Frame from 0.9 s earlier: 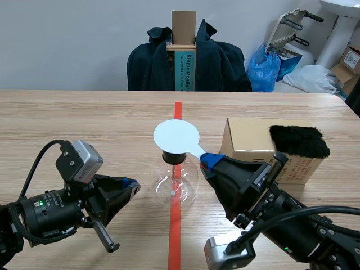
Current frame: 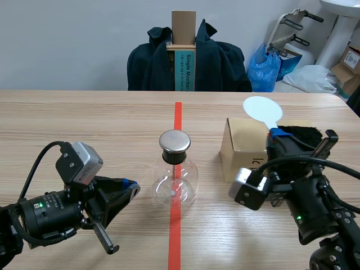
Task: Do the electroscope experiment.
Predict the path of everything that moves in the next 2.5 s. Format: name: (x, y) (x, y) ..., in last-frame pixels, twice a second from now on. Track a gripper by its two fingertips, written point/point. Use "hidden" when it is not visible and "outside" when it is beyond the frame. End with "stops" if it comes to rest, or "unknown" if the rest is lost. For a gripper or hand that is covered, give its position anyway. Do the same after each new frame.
white round paddle with red-taped handle: (265, 114) (265, 122) (263, 134) (260, 140) (257, 141) (255, 142)
robot's left gripper: (137, 188)/(137, 188) (129, 184)/(129, 184) (111, 183)/(111, 183) (79, 142)/(120, 195) (76, 139)/(124, 193) (76, 139)/(123, 193)
robot's right gripper: (275, 131)/(275, 130) (275, 140)/(275, 140) (264, 147)/(264, 147) (257, 151)/(258, 150) (254, 165)/(270, 138) (278, 242)/(307, 197)

